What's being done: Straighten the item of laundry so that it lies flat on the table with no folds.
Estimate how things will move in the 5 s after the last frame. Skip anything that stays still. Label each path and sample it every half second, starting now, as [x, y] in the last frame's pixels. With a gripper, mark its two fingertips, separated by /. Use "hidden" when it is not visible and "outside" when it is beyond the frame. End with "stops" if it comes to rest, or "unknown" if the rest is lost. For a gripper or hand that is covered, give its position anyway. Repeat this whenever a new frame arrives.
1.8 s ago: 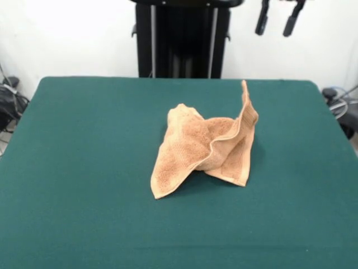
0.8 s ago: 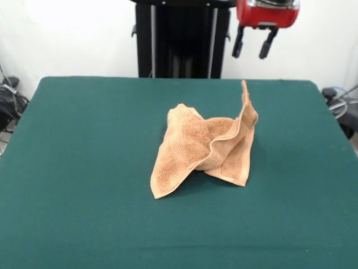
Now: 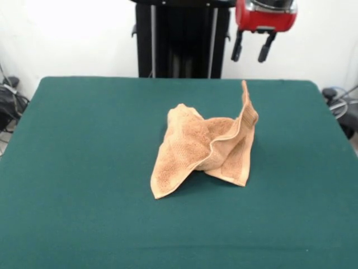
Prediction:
gripper: [258, 61]/[239, 61] [258, 56]/[240, 55] [254, 46]/[237, 46] [252, 50]/[234, 49] [244, 61]/[226, 60] [241, 76]/[223, 75] [241, 84]/[223, 83] [243, 86]/[225, 86] [246, 89]/[228, 88] [248, 88]/[229, 88] [249, 87]/[230, 86]

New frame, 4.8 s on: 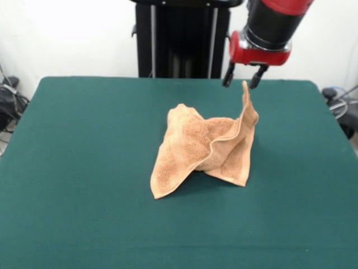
gripper: [249, 87]/[230, 86] [250, 86]/[231, 86] [250, 87]/[231, 86] [251, 88]/[231, 87] [252, 88]/[232, 87] [252, 88]/[233, 88] [248, 88]/[240, 88] [249, 87]/[249, 87] [251, 87]/[251, 87] [256, 87]/[256, 87] [264, 87]/[264, 87]

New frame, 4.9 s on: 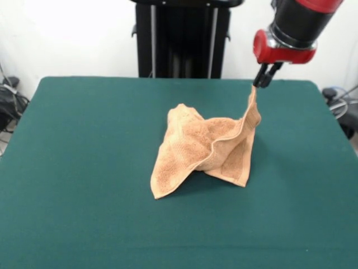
gripper: [260, 86]/[260, 86] [266, 88]/[266, 88] [268, 91]/[268, 91] [265, 92]/[265, 92] [256, 93]/[256, 93] [261, 93]/[247, 93] [263, 94]/[245, 93] [263, 95]/[244, 94] [250, 99]/[232, 98] [245, 102]/[227, 101] [244, 103]/[226, 102]

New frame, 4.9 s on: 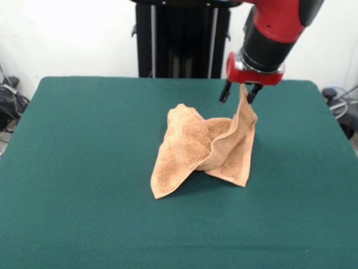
orange towel: [205, 144] [205, 144] [205, 144] [206, 144] [207, 143] [212, 142] [220, 138] [224, 137] stops
gripper: [244, 103]/[226, 102] [245, 103]/[229, 102] [243, 103]/[243, 103] [247, 102]/[247, 102] [247, 103]/[247, 103] [261, 100]/[261, 100] [267, 86]/[267, 86] [268, 81]/[268, 81] [262, 85]/[262, 85] stops

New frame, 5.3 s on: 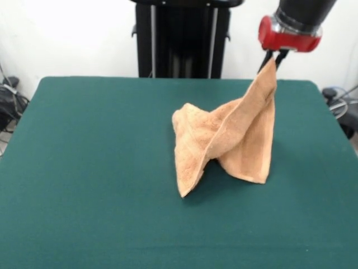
orange towel: [226, 133] [241, 112] [245, 90] [242, 79] [226, 72] [196, 68] [169, 65] [162, 65] [154, 62] [145, 56] [139, 49]
gripper: [265, 77]/[265, 77] [263, 44]/[263, 44] [250, 21]/[250, 21] [252, 10]/[252, 10] [244, 1]/[244, 1] outside outside outside outside outside outside

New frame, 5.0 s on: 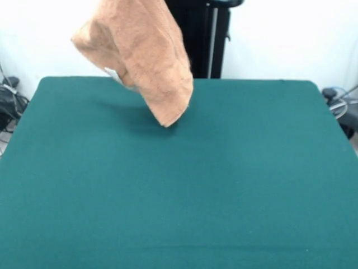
orange towel: [139, 49] [132, 53] [133, 57] [142, 59] [158, 67] [177, 83] [190, 99] [203, 110] [211, 114] [213, 116] [211, 117]
gripper: outside outside outside outside [199, 3]/[199, 3] [210, 18]/[210, 18] [222, 37]/[222, 37] [235, 54]/[235, 54] [244, 59]/[244, 59] [241, 63]/[241, 63] [244, 64]/[244, 64]

